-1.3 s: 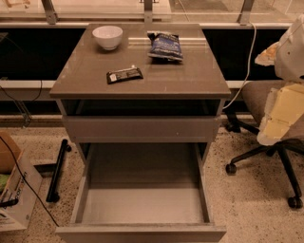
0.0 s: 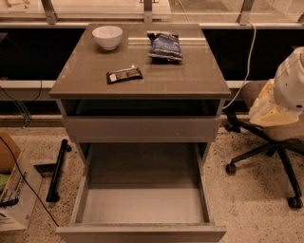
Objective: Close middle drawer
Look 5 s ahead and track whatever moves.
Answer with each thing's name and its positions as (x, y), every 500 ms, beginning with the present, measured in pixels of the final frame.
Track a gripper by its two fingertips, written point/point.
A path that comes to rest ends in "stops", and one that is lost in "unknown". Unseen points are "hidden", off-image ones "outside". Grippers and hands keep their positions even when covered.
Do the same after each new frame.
robot gripper with yellow fingers: (252, 121)/(251, 114) (245, 129)/(244, 122) (236, 151)/(235, 144) (228, 179)/(226, 171) (226, 200)/(224, 192) (223, 218)/(221, 210) (220, 228)/(218, 220) (209, 235)/(207, 228) (200, 240)/(198, 235) (192, 241)/(190, 240) (188, 241)/(186, 240)

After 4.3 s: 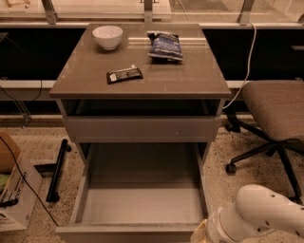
gray drawer: (142, 199) (142, 198) (142, 197) (142, 191) (142, 184) (143, 177) (143, 173) (143, 170) (143, 166) (143, 162) (143, 159)
robot gripper with yellow fingers: (194, 241)/(192, 239) (190, 241)/(188, 240) (185, 241)/(183, 241) (179, 238)/(178, 233) (172, 226)/(171, 221) (167, 215)/(166, 210) (167, 211)/(166, 207) (165, 200)/(164, 196) (165, 189)/(164, 185) (165, 184)/(166, 176) (162, 191)/(169, 170)

